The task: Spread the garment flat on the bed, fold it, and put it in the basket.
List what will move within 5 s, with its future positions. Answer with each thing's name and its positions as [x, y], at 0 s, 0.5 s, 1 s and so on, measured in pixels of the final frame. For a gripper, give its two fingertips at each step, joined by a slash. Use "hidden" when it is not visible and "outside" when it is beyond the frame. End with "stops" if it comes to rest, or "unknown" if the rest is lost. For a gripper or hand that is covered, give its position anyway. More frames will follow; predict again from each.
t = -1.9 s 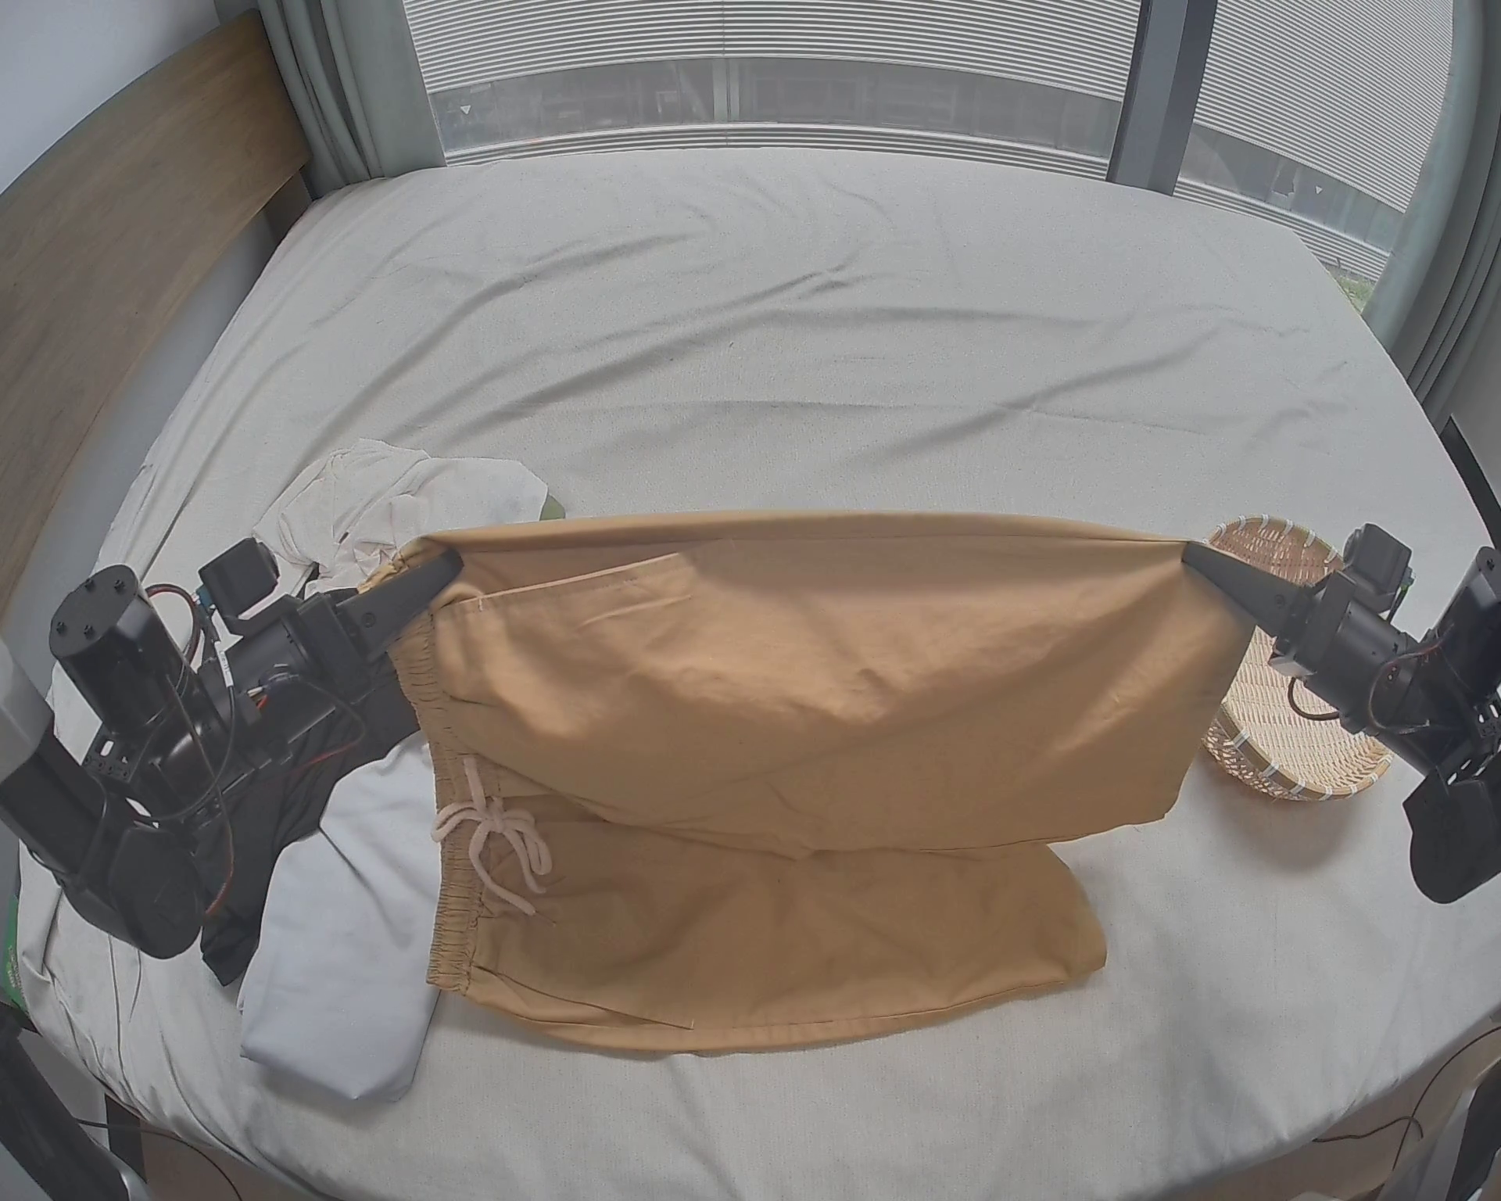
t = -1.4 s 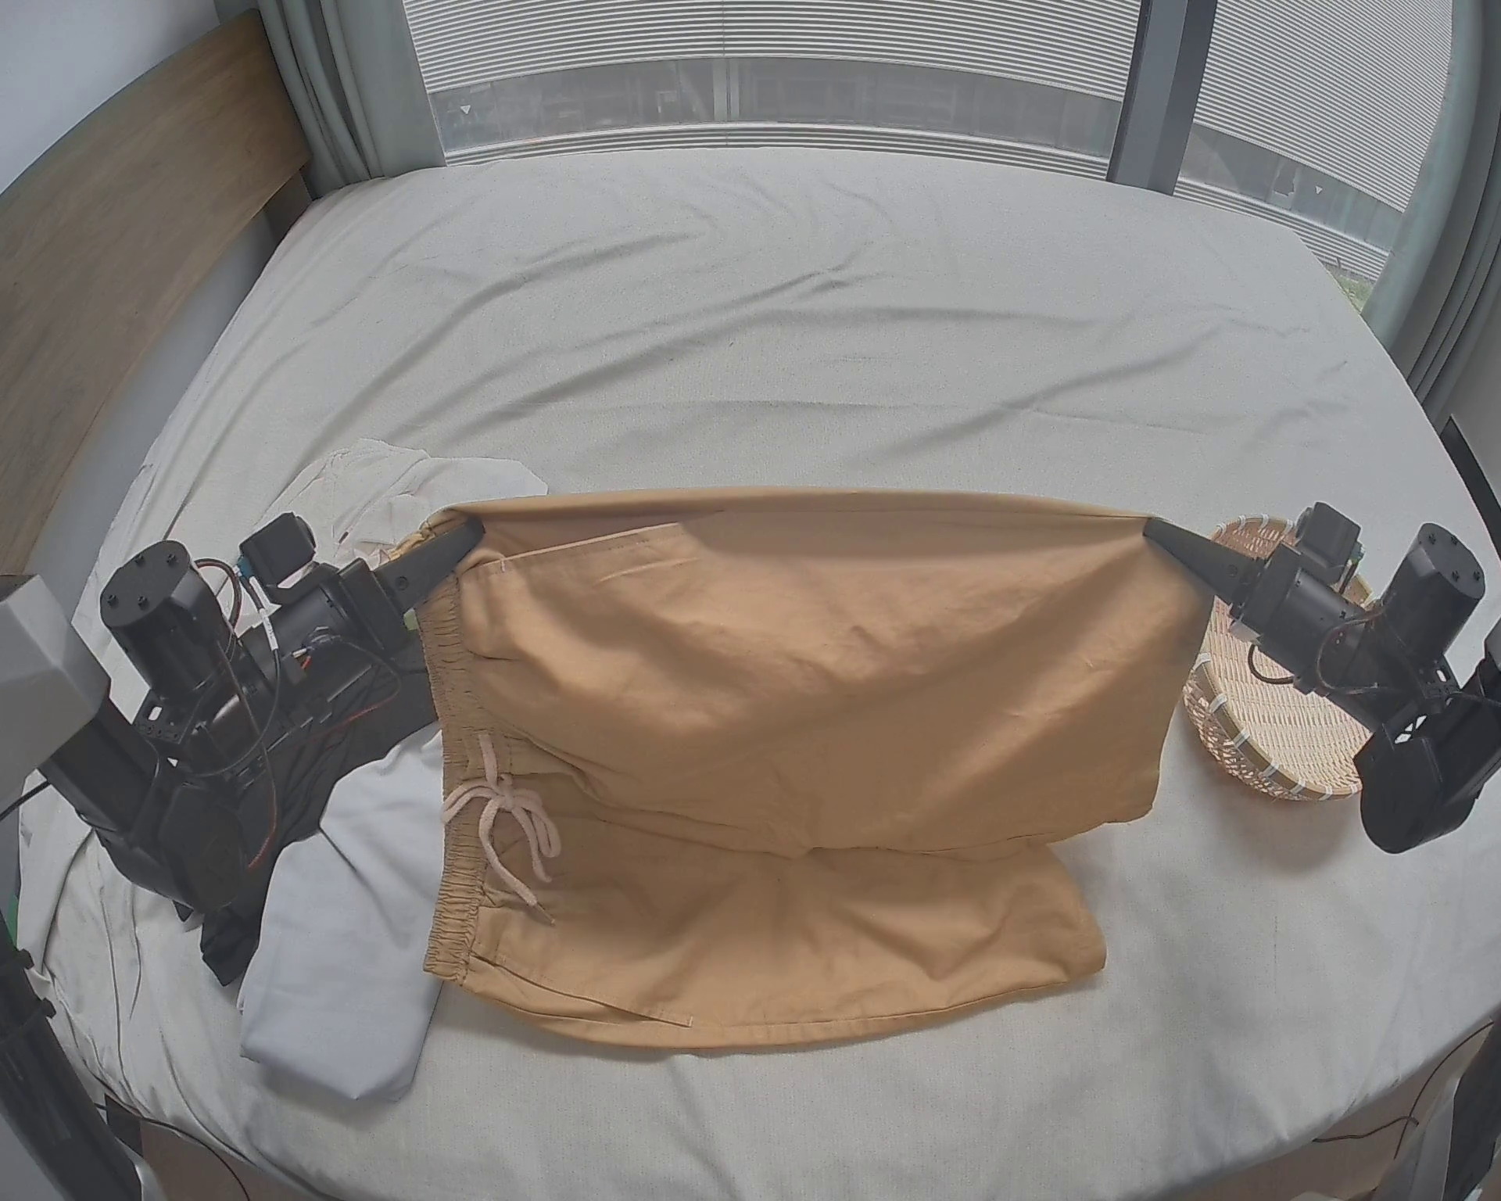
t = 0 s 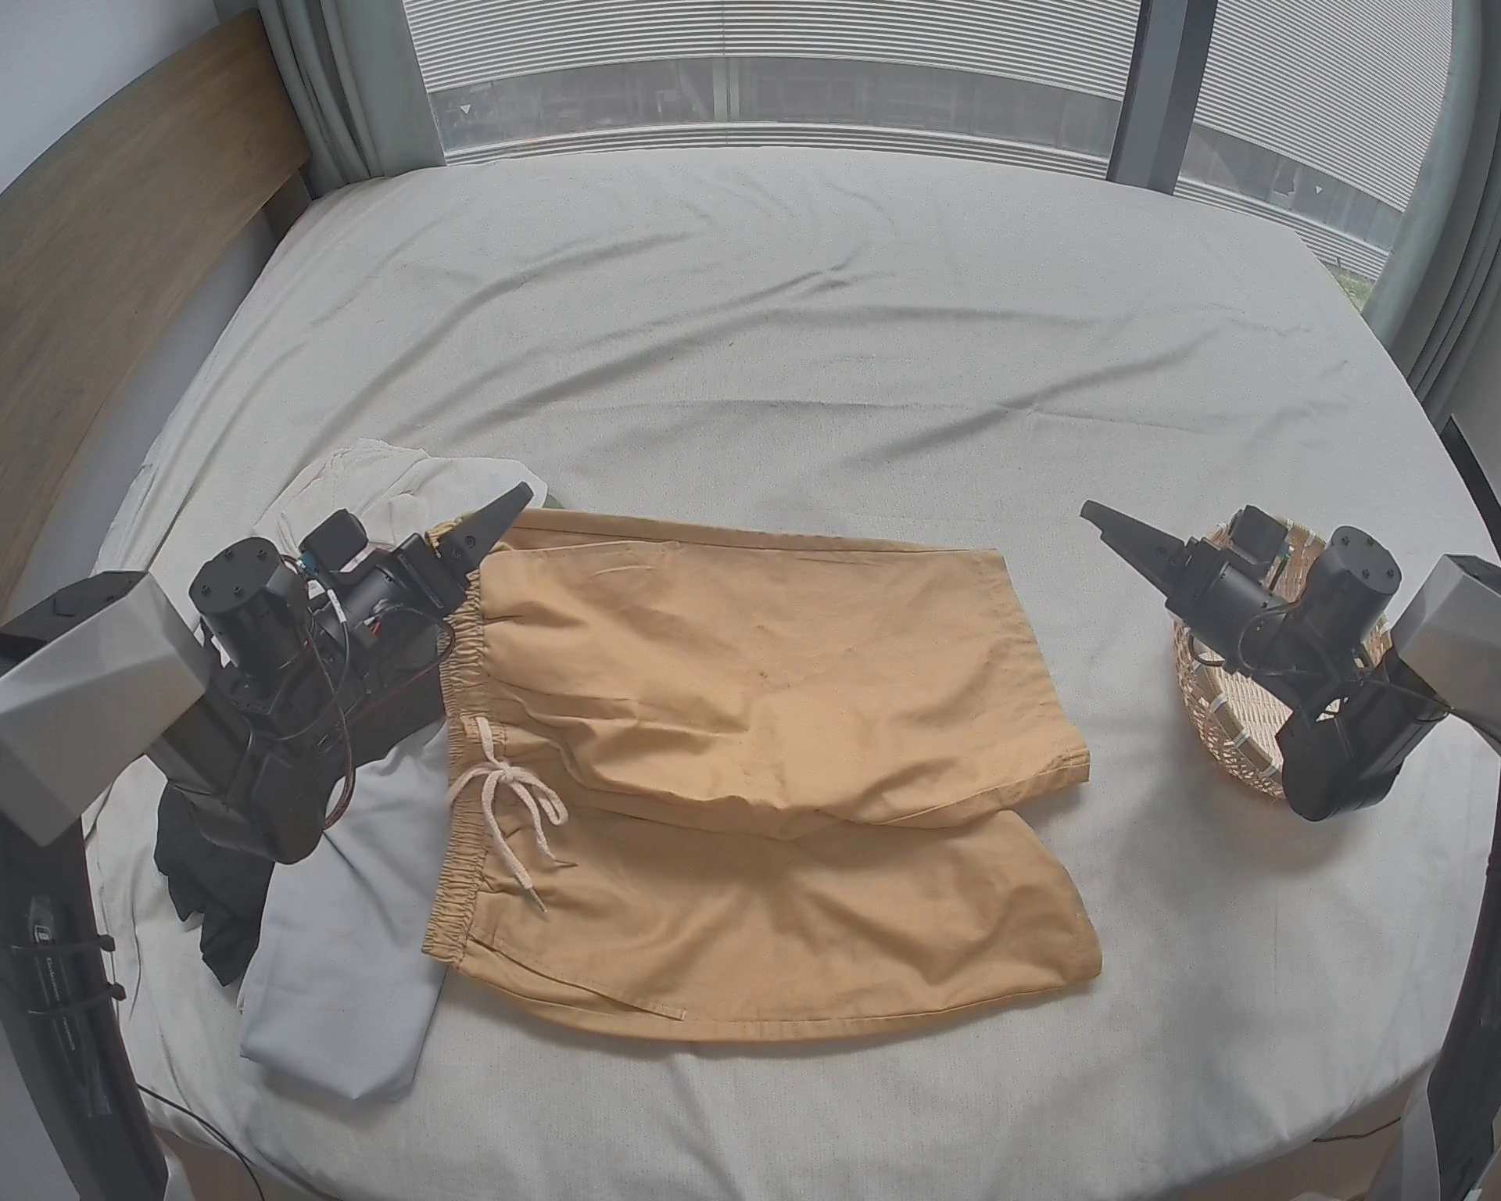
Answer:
robot's left gripper: [471, 529]/[523, 495] [456, 599]/[513, 569] [421, 657]/[479, 628] [407, 713]/[459, 700] [447, 746]/[505, 746] [454, 759]/[513, 759] [459, 765]/[518, 766] [461, 767]/[520, 767] [463, 768]/[522, 769] stops
robot's right gripper: [1089, 508]/[1109, 532] [1074, 593]/[1104, 606] [1080, 660]/[1114, 664] [1078, 760]/[1117, 753] [1071, 858]/[1117, 835] [1053, 933]/[1104, 900] [1055, 962]/[1079, 945] [1035, 1021]/[1037, 1019] [1006, 1059]/[1008, 1056] [980, 1068]/[1022, 1026] [960, 1000]/[1007, 977]

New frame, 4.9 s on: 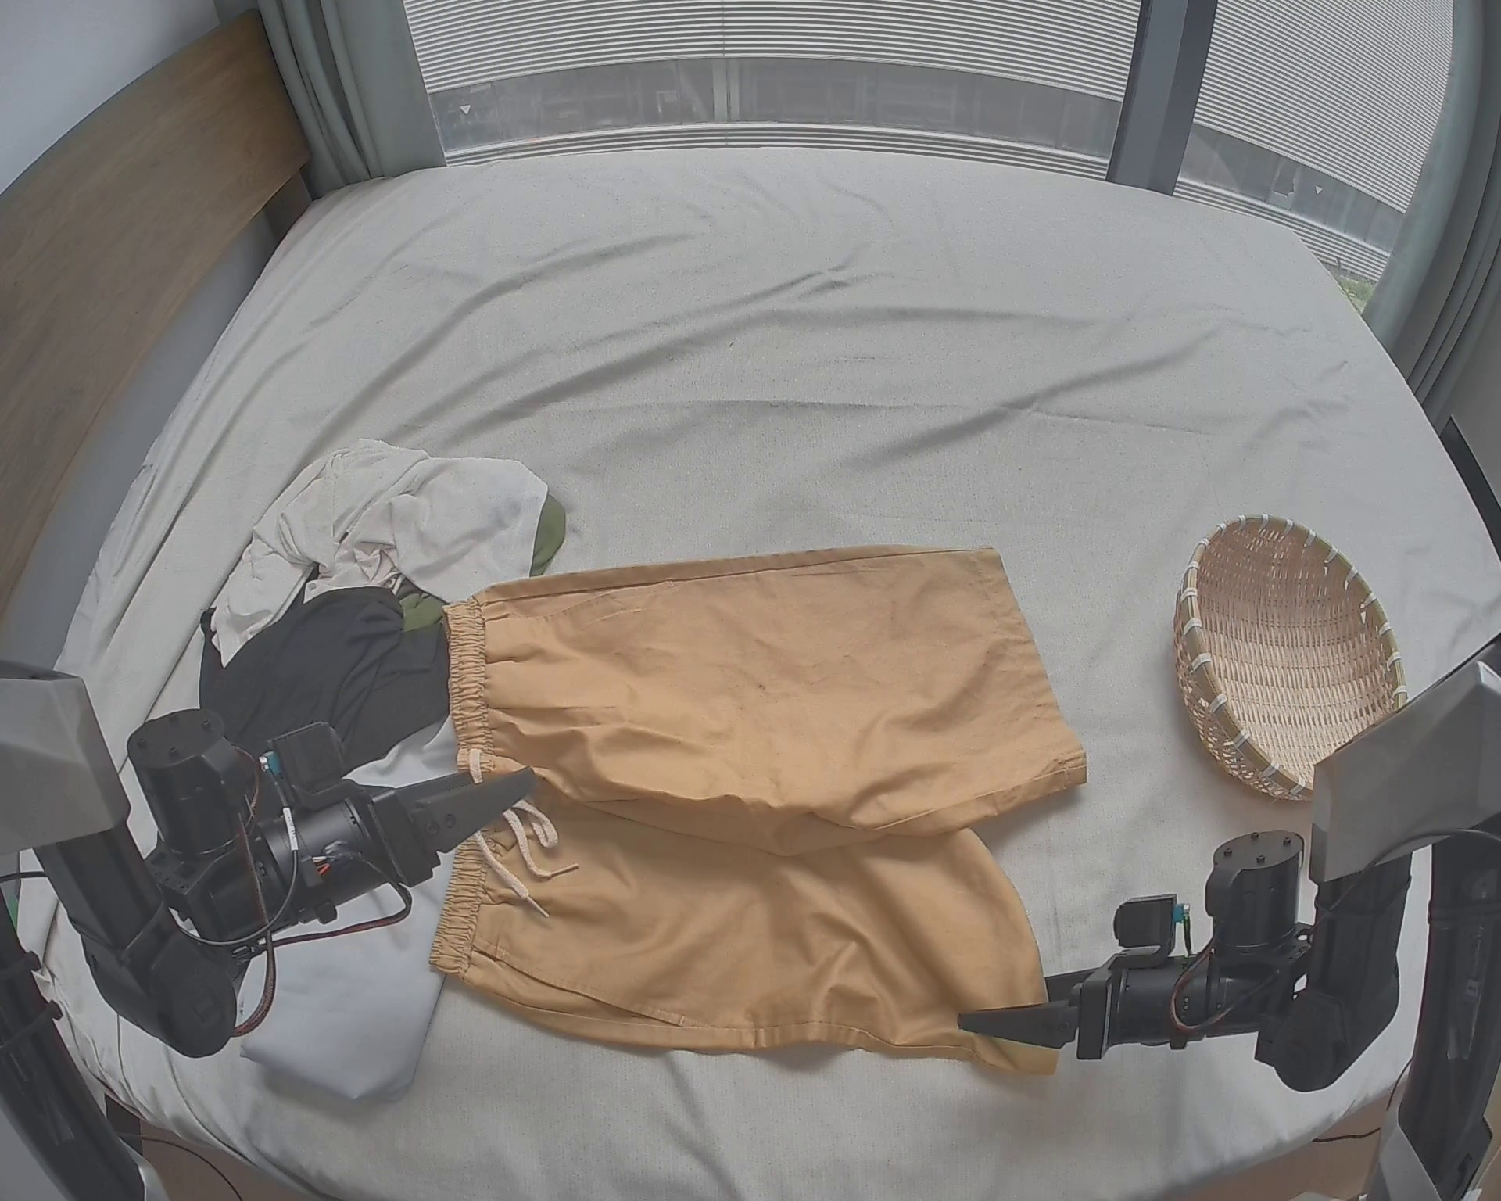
robot's right gripper: [962, 1009]/[1011, 981] [961, 957]/[990, 950] [972, 909]/[987, 899] [979, 861]/[995, 855] [992, 790]/[1014, 792] [1035, 716]/[1055, 733] [1064, 719]/[1085, 750] [1070, 780]/[1101, 801] [1062, 904]/[1109, 878] [1019, 971]/[1064, 939] [1014, 1008]/[1052, 971]

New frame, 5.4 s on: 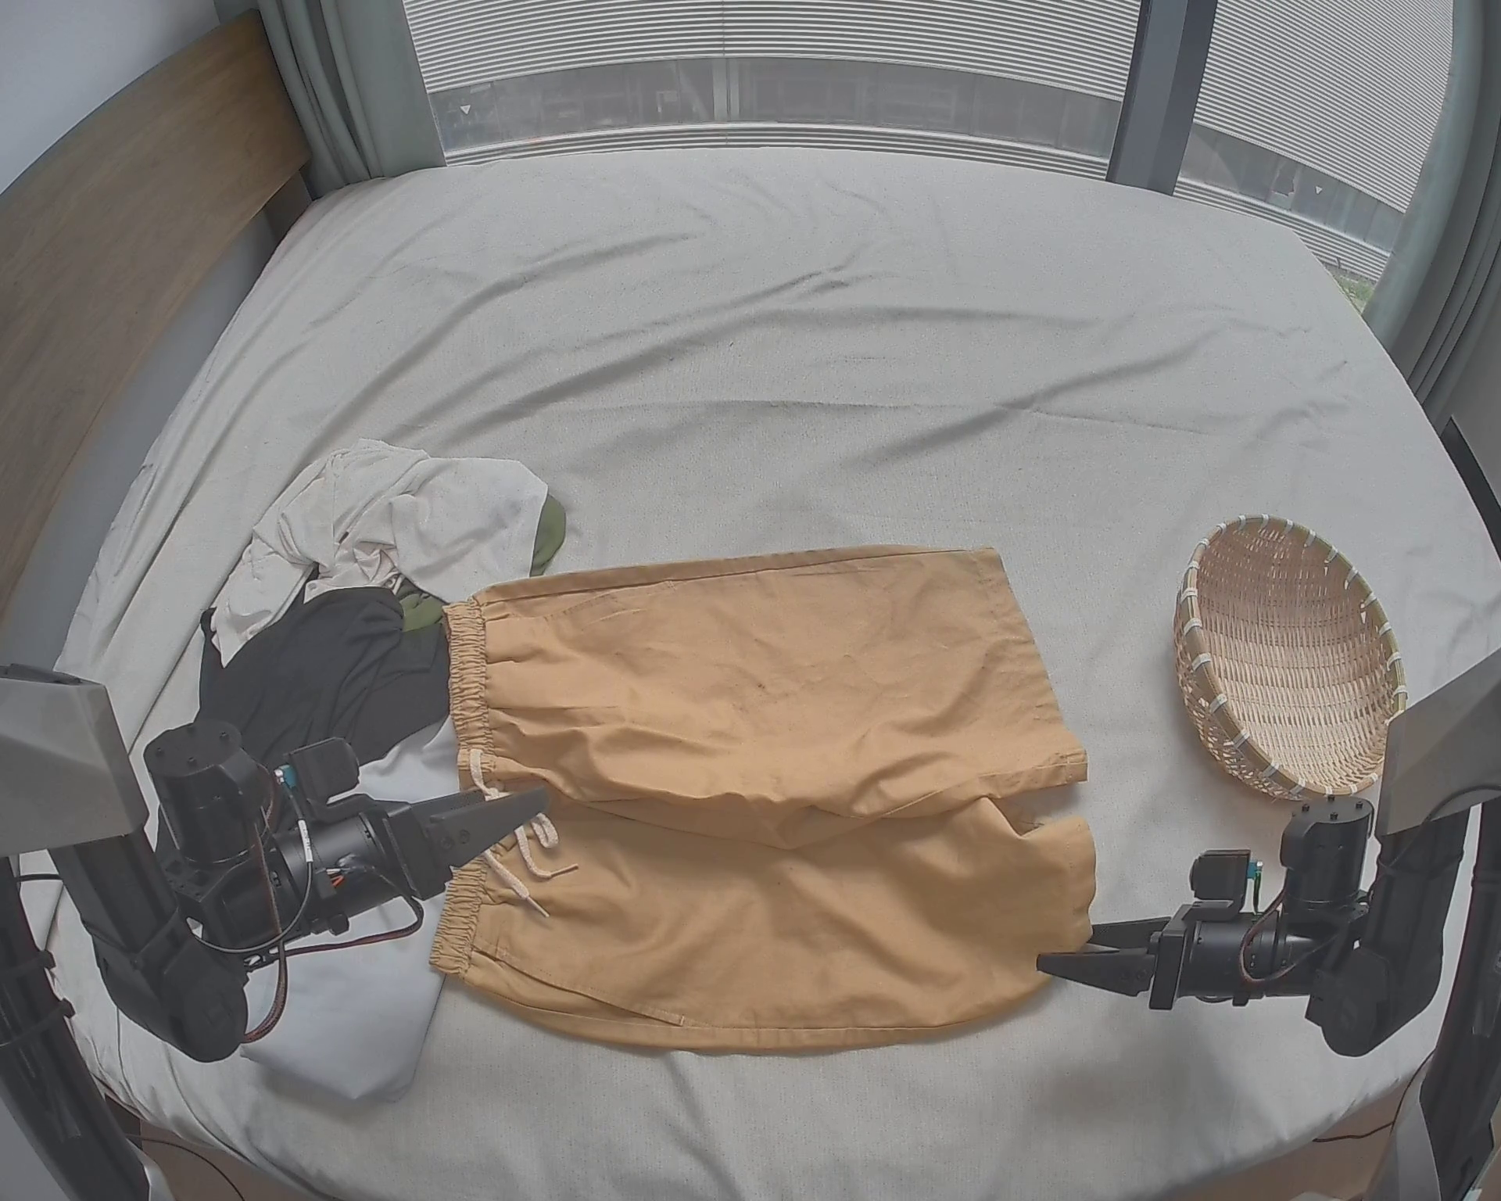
robot's left gripper: [481, 794]/[541, 796] [480, 794]/[541, 796] [481, 795]/[542, 797] [482, 796]/[545, 803] [482, 795]/[545, 803] [487, 802]/[550, 810] [487, 803]/[551, 812] [444, 820]/[505, 821] [417, 915]/[475, 914] [436, 966]/[496, 964] [469, 953]/[475, 953]
robot's right gripper: [1043, 951]/[1083, 924] [1005, 976]/[1045, 944] [1018, 1024]/[1055, 984] [1034, 1045]/[1071, 1001] [1094, 983]/[1123, 932] [1057, 1006]/[1096, 945] [1041, 994]/[1073, 943] [1065, 994]/[1067, 991] [1058, 1020]/[1061, 1016] stops

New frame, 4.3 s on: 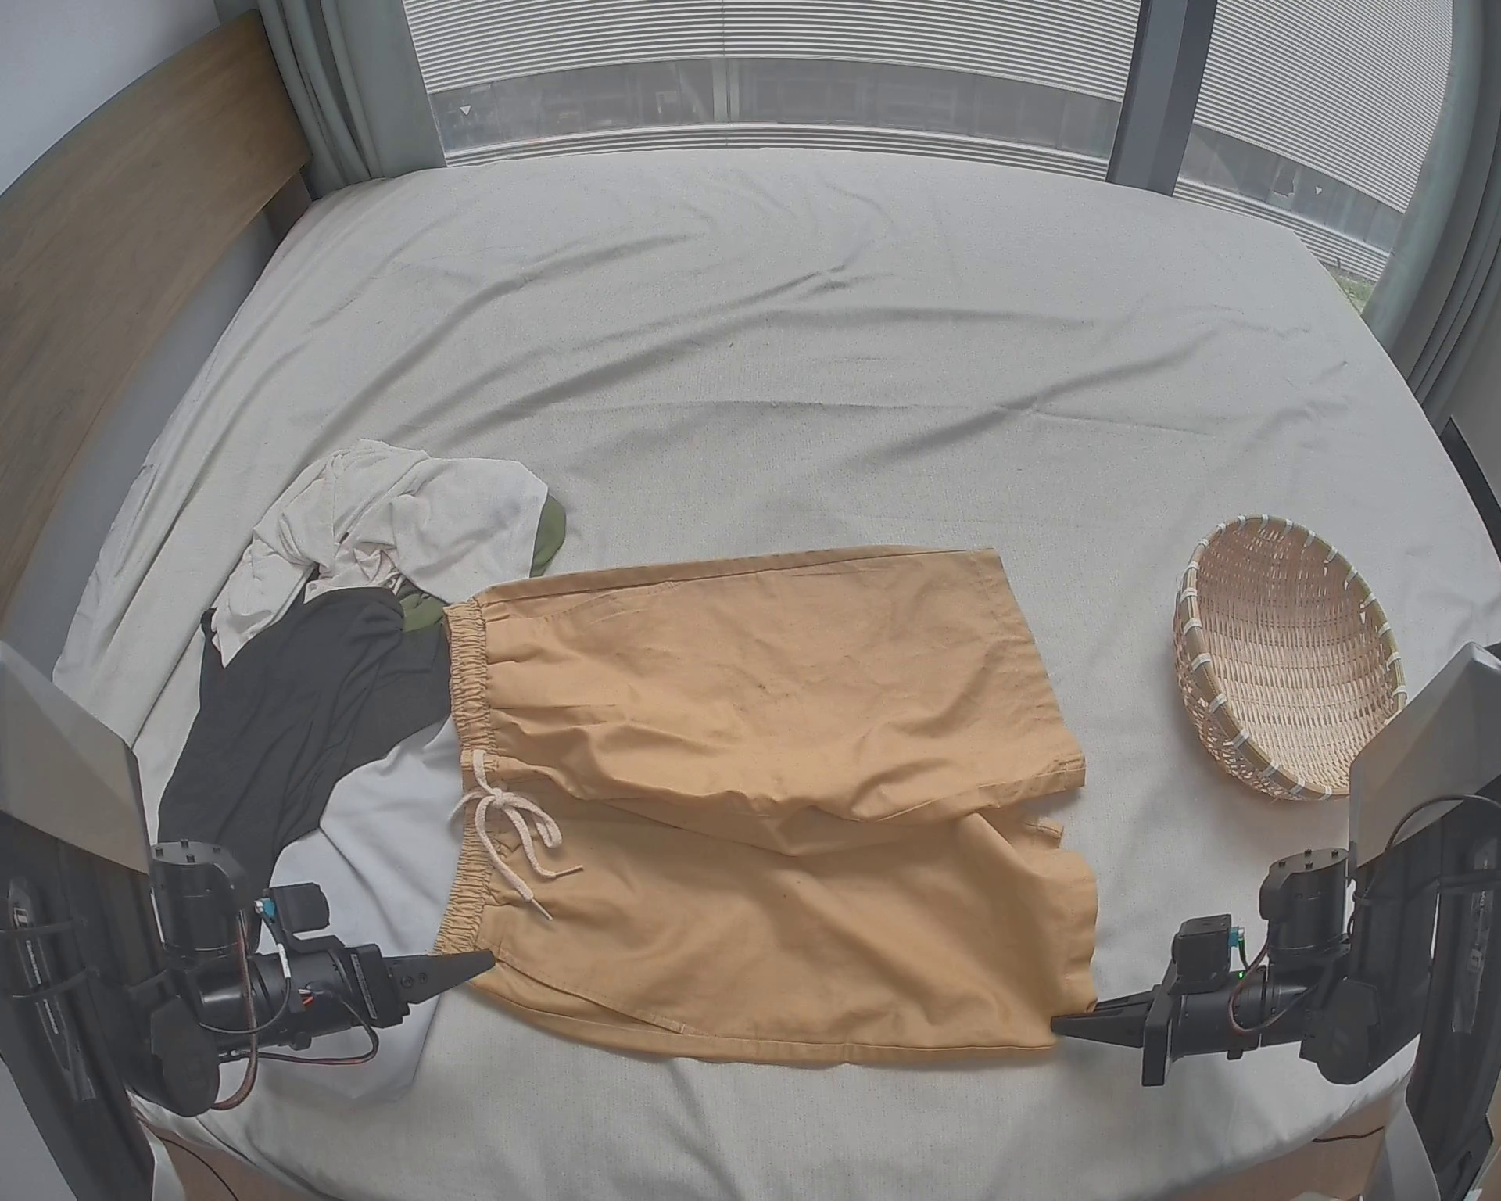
robot's left gripper: [429, 962]/[489, 961] [446, 955]/[491, 953] [458, 960]/[463, 960] [455, 975]/[460, 975] [457, 993]/[461, 993] [430, 987]/[479, 991] [421, 934]/[457, 955] [429, 933]/[463, 959] [434, 934]/[468, 961] [439, 944]/[475, 975] [436, 946]/[472, 975]
robot's right gripper: [1056, 1019]/[1058, 1015] [1059, 1018]/[1061, 1014] [1070, 1021]/[1073, 1018] [1078, 1072]/[1081, 1069] [1087, 1062]/[1090, 1059] [1062, 1066]/[1109, 1020] [1065, 912]/[1113, 895] [1046, 846]/[1098, 839] [1058, 838]/[1061, 837] [1072, 804]/[1075, 804] [1075, 785]/[1086, 784]

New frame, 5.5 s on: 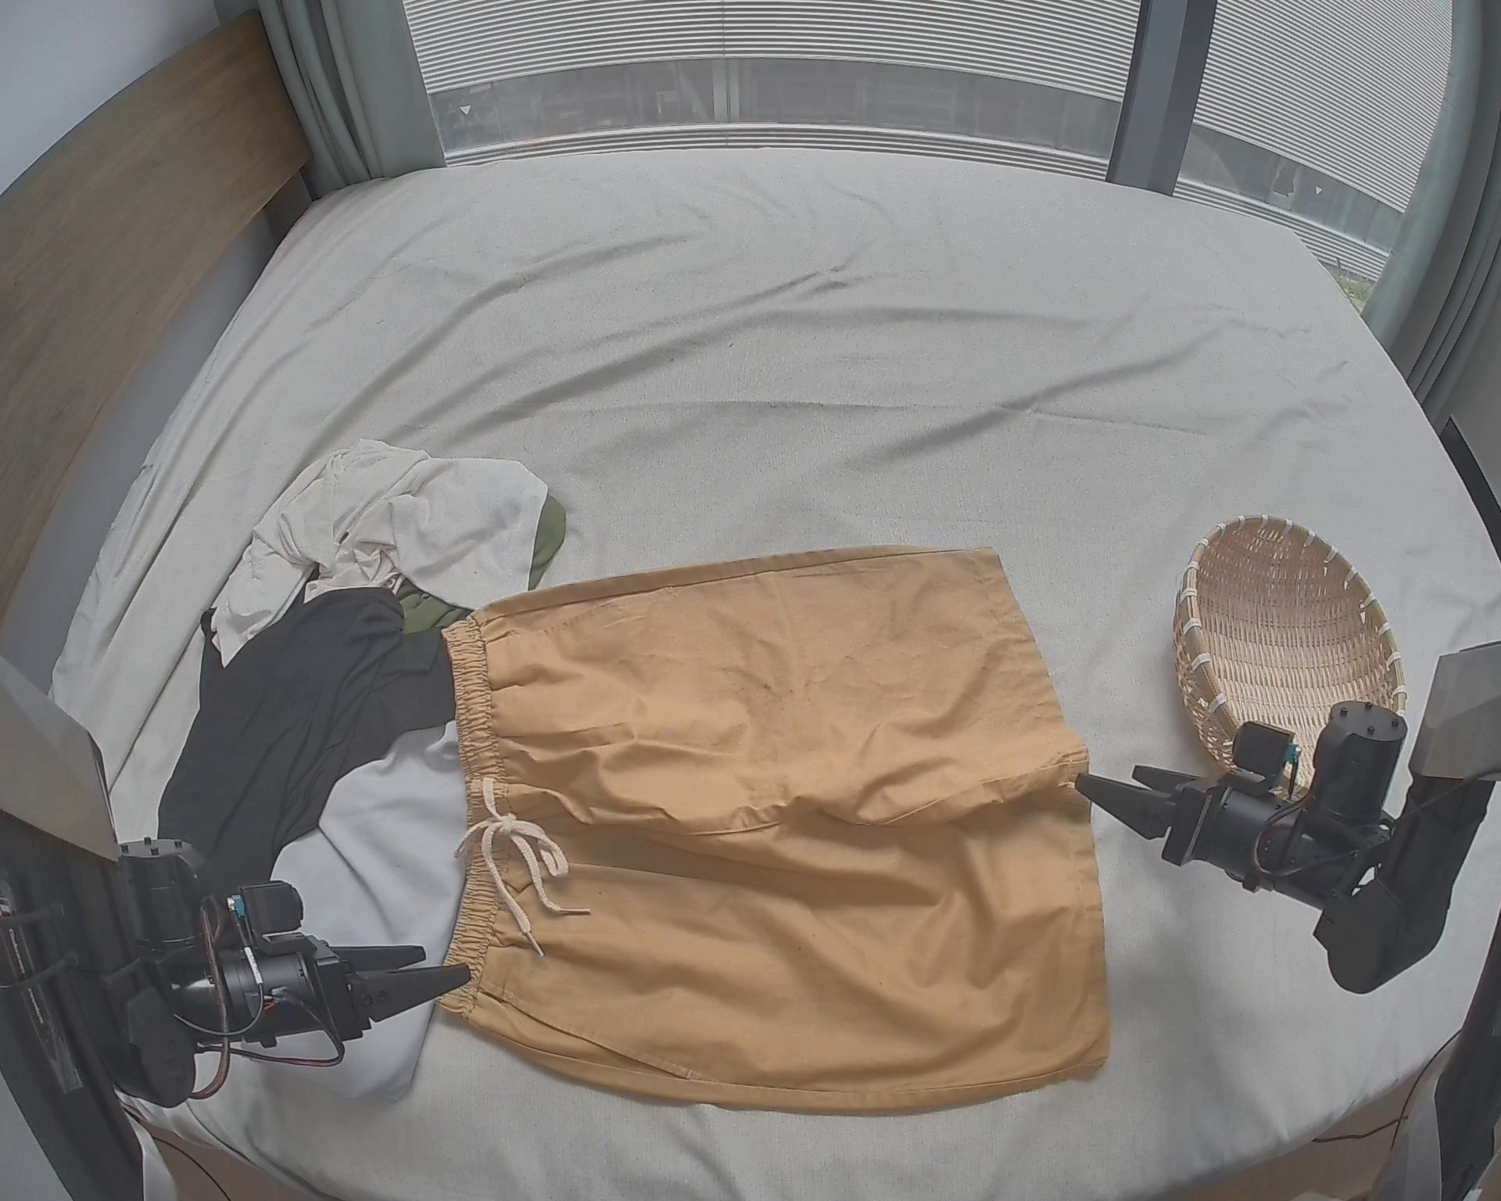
robot's left gripper: [419, 952]/[462, 973] [421, 976]/[472, 990] [448, 992]/[500, 1009] [470, 996]/[474, 997] [473, 997]/[477, 999] [478, 1000]/[482, 1002] [478, 998]/[482, 1000] [478, 998]/[483, 1000] [478, 995]/[482, 997] [478, 993]/[482, 995] [474, 977]/[478, 978]
robot's right gripper: [1083, 778]/[1140, 768] [1074, 798]/[1133, 769] [1075, 793]/[1134, 764] [1075, 805]/[1134, 775] [1055, 971]/[1117, 914] [1041, 1048]/[1102, 997] [1050, 1060]/[1110, 1006] [1077, 1033]/[1080, 1031] [1047, 1077]/[1104, 1027] [1061, 1067]/[1090, 1040] [1078, 1061]/[1081, 1059]

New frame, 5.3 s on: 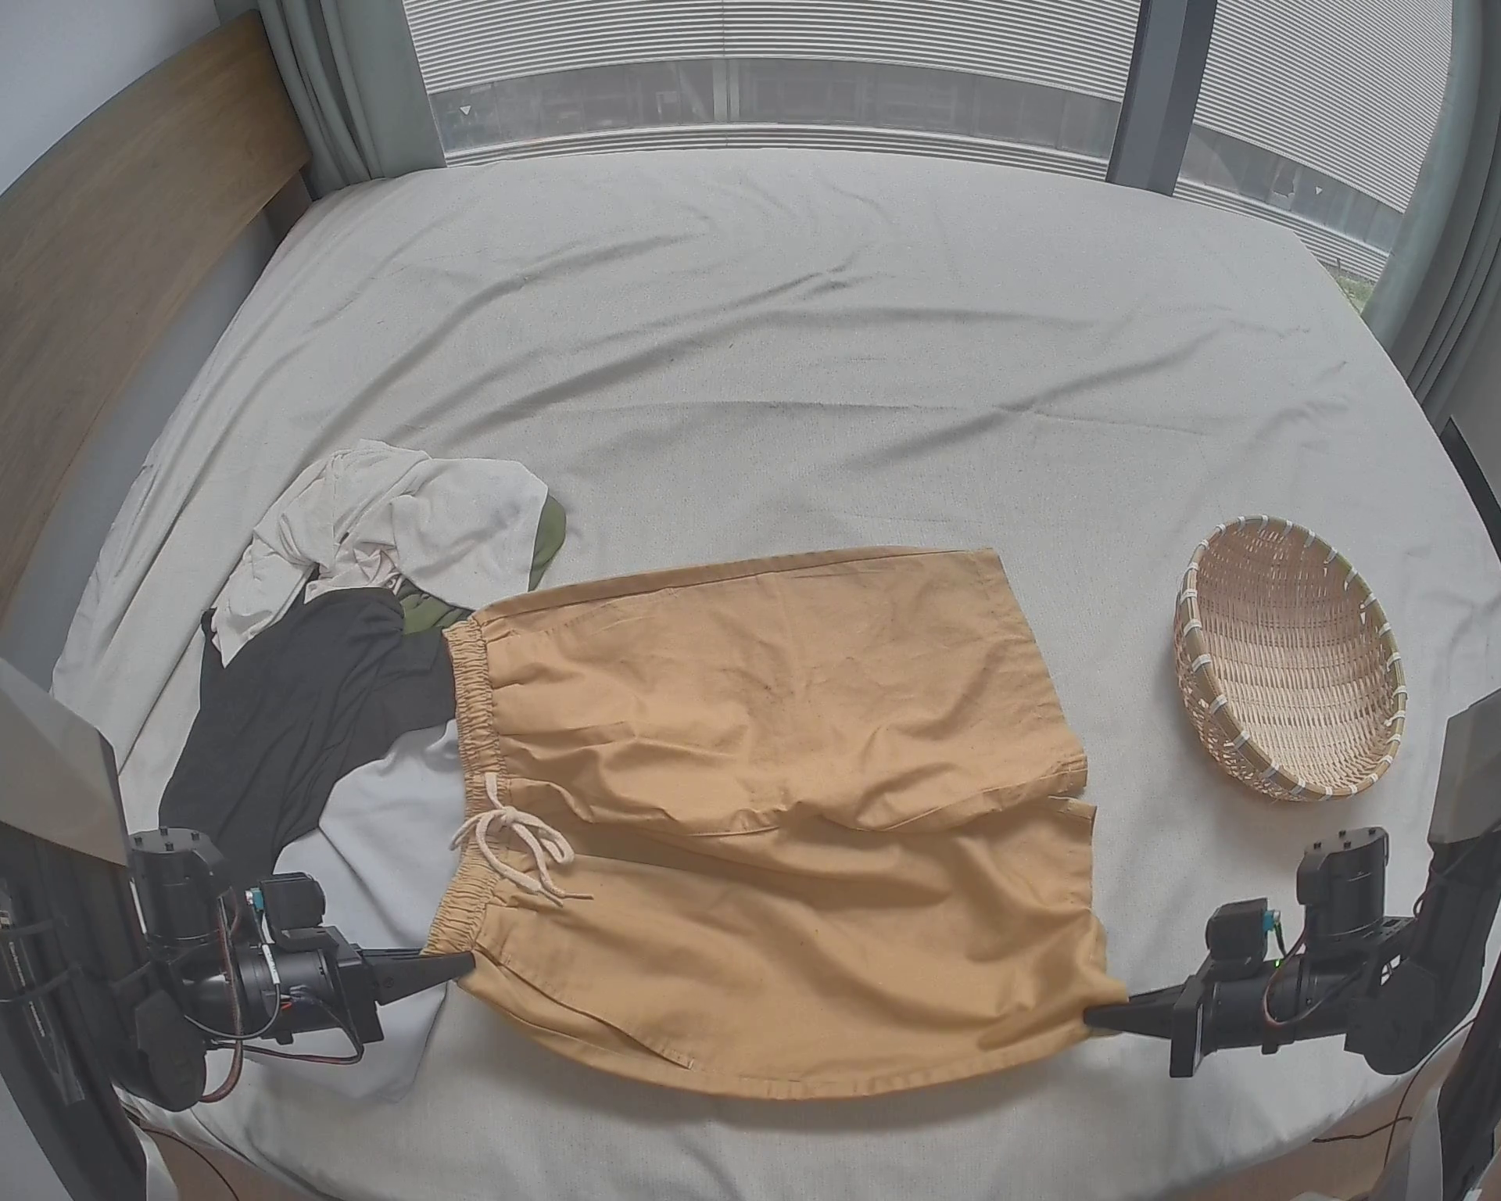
tan drawstring shorts: [772, 823] [767, 802] [763, 763] [765, 731] [765, 718] [766, 715] [767, 712] stops
robot's left gripper: [463, 956]/[466, 959] [444, 911]/[447, 913] [422, 838]/[424, 839] [411, 796]/[414, 796] [403, 781]/[406, 780] [401, 760]/[403, 759] [404, 733]/[406, 731] [422, 691]/[425, 688] [435, 662]/[438, 658] [440, 643]/[443, 640] [431, 644]/[455, 607]
robot's right gripper: [1090, 1000]/[1093, 998] [1102, 902]/[1104, 901] [1112, 799]/[1113, 799] [1120, 699]/[1121, 699] [1125, 668]/[1127, 668] [1118, 627]/[1119, 627] [1079, 615]/[1080, 615] [1065, 529]/[1066, 531] [1047, 543]/[1048, 544] [1038, 540]/[1040, 541] [1026, 522]/[1048, 541]

